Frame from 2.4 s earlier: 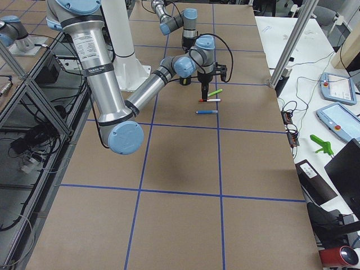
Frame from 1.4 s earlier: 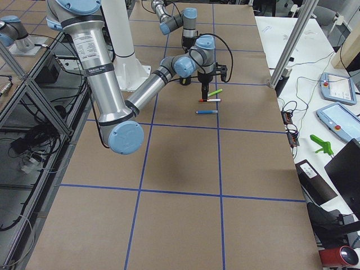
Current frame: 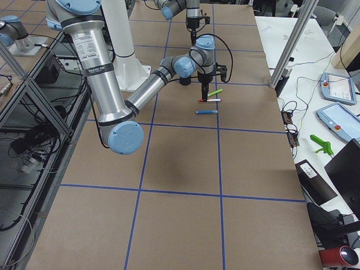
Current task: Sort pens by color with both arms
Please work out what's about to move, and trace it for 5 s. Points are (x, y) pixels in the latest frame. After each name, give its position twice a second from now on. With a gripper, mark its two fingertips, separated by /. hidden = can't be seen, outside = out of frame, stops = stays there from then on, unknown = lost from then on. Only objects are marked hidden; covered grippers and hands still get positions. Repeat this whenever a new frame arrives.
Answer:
yellow pen: hidden hidden (215, 53) (216, 60) (216, 68) (216, 75) (214, 80) (212, 83) (210, 86) stops
robot's left gripper: (193, 50)/(193, 51) (201, 46)/(201, 47) (211, 43)/(211, 44) (211, 50)/(211, 51) (211, 62)/(211, 63) (210, 68)/(210, 70) (209, 71)/(210, 72) (208, 69)/(209, 75) (209, 58)/(209, 65) (222, 48)/(223, 54) (234, 32)/(235, 38)

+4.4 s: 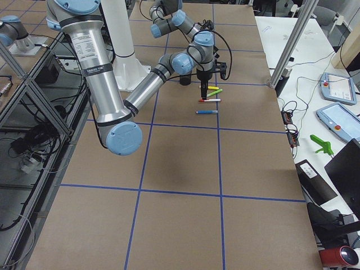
robot's left gripper: (217, 51)/(218, 57) (232, 36)/(233, 42) (235, 25)/(236, 30) (231, 20)/(232, 25) (225, 16)/(226, 20) (220, 13)/(221, 17) (217, 8)/(217, 12) (215, 0)/(215, 5) outside/(215, 3) outside/(212, 3) outside/(211, 2)
robot's right gripper: (205, 87)/(204, 99) (204, 87)/(203, 99) (205, 88)/(203, 100) (205, 87)/(203, 98) (203, 88)/(200, 100) (200, 89)/(195, 99) (193, 86)/(189, 96) (189, 88)/(186, 98) (200, 101)/(200, 112) (213, 129)/(215, 142) (204, 152)/(204, 169)

